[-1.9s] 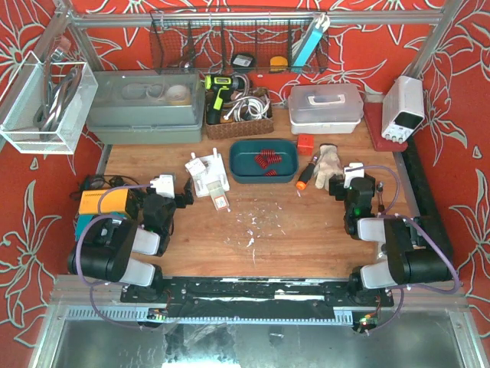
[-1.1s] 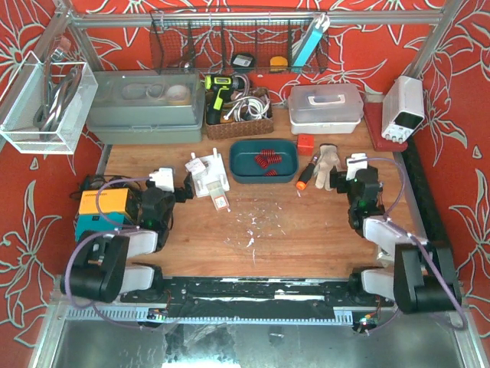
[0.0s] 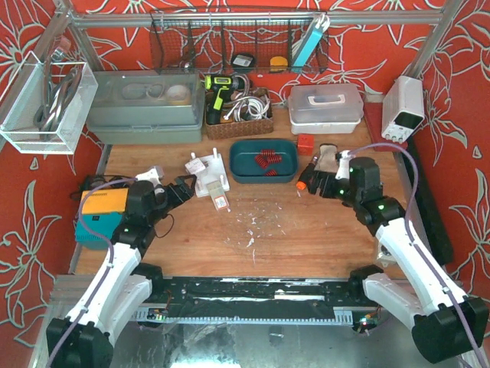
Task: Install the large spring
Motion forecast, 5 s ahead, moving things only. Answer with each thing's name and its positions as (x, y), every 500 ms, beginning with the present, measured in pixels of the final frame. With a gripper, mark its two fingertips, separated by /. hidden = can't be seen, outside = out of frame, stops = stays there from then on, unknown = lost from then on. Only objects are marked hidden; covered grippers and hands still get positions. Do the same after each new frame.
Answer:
clear case with red label: (218, 196) (218, 196) (218, 196) hidden hidden hidden hidden hidden hidden (175, 207) (175, 207)
robot's left gripper: (179, 187)/(195, 177) (203, 200)/(217, 196) (205, 201)/(223, 199) (209, 200)/(228, 197) (211, 200)/(229, 198) (211, 202)/(224, 201) (202, 193)/(216, 191) (169, 215)/(180, 207) (167, 215)/(179, 207) (161, 210)/(178, 198) (161, 189)/(186, 174)
robot's right gripper: (304, 176)/(328, 178) (270, 206)/(292, 195) (271, 205)/(294, 194) (273, 203)/(297, 192) (273, 202)/(297, 191) (274, 201)/(298, 191) (275, 200)/(300, 190) (277, 201)/(302, 191) (279, 201)/(305, 191) (280, 200)/(306, 191) (269, 205)/(293, 193)

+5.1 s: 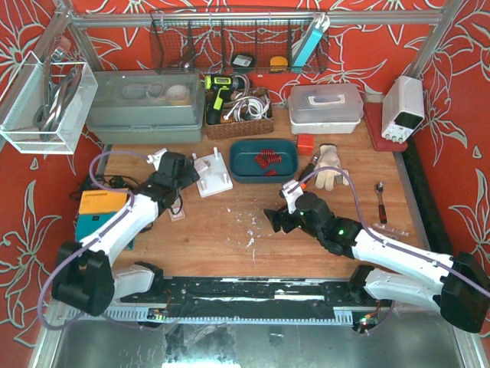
small white box: (198, 167) hidden hidden hidden hidden hidden hidden hidden hidden (168, 164) (168, 164)
robot's left gripper: (164, 181)/(190, 167) (183, 169)/(204, 158) (187, 174)/(207, 163) (190, 174)/(205, 167) (169, 174)/(183, 163) (158, 170)/(169, 157) (161, 172)/(175, 159) (156, 174)/(176, 155) (190, 166)/(214, 157) (216, 188)/(238, 192) (205, 179)/(229, 183)
robot's right gripper: (265, 210)/(288, 196) (251, 224)/(271, 203) (254, 219)/(275, 198) (254, 218)/(276, 197) (255, 217)/(277, 197) (260, 211)/(284, 192) (262, 210)/(287, 192) (265, 207)/(291, 191) (278, 199)/(307, 186) (282, 172)/(301, 161) (271, 169)/(279, 156)

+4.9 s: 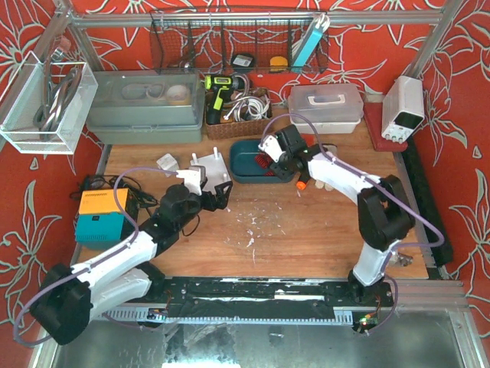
large red spring: (274, 159) (274, 159) (274, 159) (273, 160) (273, 160) (273, 155) (270, 171) (270, 187) (266, 191) (260, 195) (258, 195)
robot's left gripper: (207, 179)/(231, 183) (205, 181)/(229, 185) (205, 180)/(229, 184) (205, 181)/(228, 185) (204, 180)/(227, 184) (197, 179)/(222, 180) (203, 180)/(223, 183) (224, 181)/(237, 184) (245, 185)/(259, 189) (255, 192)/(265, 195) (258, 194)/(264, 196)
robot's right gripper: (272, 168)/(281, 157) (273, 161)/(275, 152) (274, 162)/(274, 152) (275, 166)/(274, 156) (275, 166)/(274, 158) (272, 154)/(274, 146) (263, 177)/(268, 170) (267, 194)/(274, 187) (261, 198)/(268, 191) (256, 201)/(262, 193) (255, 202)/(261, 194)

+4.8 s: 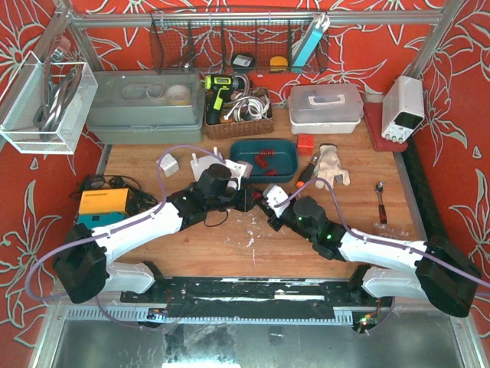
large red spring: (258, 196) (257, 194) hidden hidden hidden hidden hidden (217, 152) stops
robot's left gripper: (258, 194)/(265, 195) (252, 188)/(259, 190) (224, 155)/(233, 155) (211, 140)/(219, 140) (209, 142)/(217, 141) (212, 144)/(220, 144) (205, 143)/(225, 142) (200, 149)/(227, 146) (207, 175)/(233, 177) (205, 177)/(231, 180) (205, 177)/(230, 180)
robot's right gripper: (256, 201)/(261, 194) (253, 203)/(274, 184) (277, 188)/(307, 177) (281, 194)/(310, 183) (280, 194)/(309, 183) (280, 194)/(309, 183) (281, 193)/(310, 183) (283, 192)/(312, 182) (288, 174)/(312, 165) (272, 158)/(281, 150) (265, 158)/(270, 151)

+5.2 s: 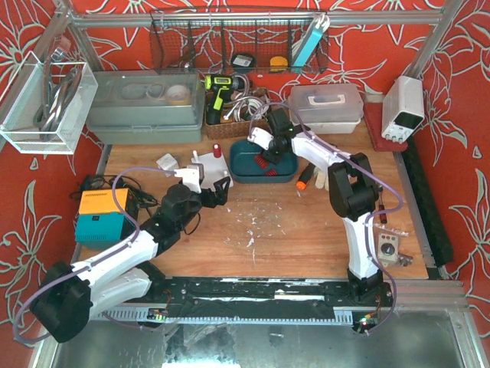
large red spring: hidden hidden hidden hidden hidden (253, 179) (247, 189) (241, 192) (237, 192) stops
robot's left gripper: (203, 175)/(229, 178) (201, 175)/(227, 178) (201, 175)/(227, 178) (201, 175)/(227, 178) (199, 178)/(225, 179) (196, 176)/(213, 175) (220, 183)/(233, 184) (231, 188)/(242, 188) (231, 188)/(244, 189) (235, 189)/(243, 189) (236, 190)/(242, 190)
robot's right gripper: (265, 157)/(268, 150) (265, 159)/(268, 152) (267, 161)/(270, 152) (267, 161)/(270, 154) (265, 149)/(269, 142) (254, 179)/(259, 172) (244, 196)/(248, 188) (237, 200)/(241, 191) stops

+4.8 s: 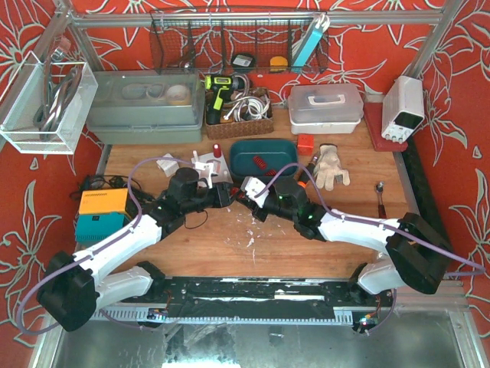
large red spring: (236, 192) (234, 193) (225, 173) hidden hidden hidden hidden (197, 156) stops
robot's left gripper: (236, 190)/(243, 189) (235, 191)/(240, 190) (218, 167)/(225, 167) (188, 147)/(196, 145) (187, 145)/(196, 143) (190, 146)/(198, 145) (186, 150)/(204, 147) (185, 159)/(209, 152) (201, 177)/(224, 178) stops
robot's right gripper: (236, 199)/(240, 190) (235, 200)/(240, 190) (240, 199)/(259, 176) (251, 196)/(274, 176) (252, 195)/(274, 175) (251, 197)/(273, 177) (251, 198)/(273, 178) (259, 172)/(279, 158) (267, 163)/(275, 158) (259, 163)/(265, 158) (255, 165)/(261, 160)

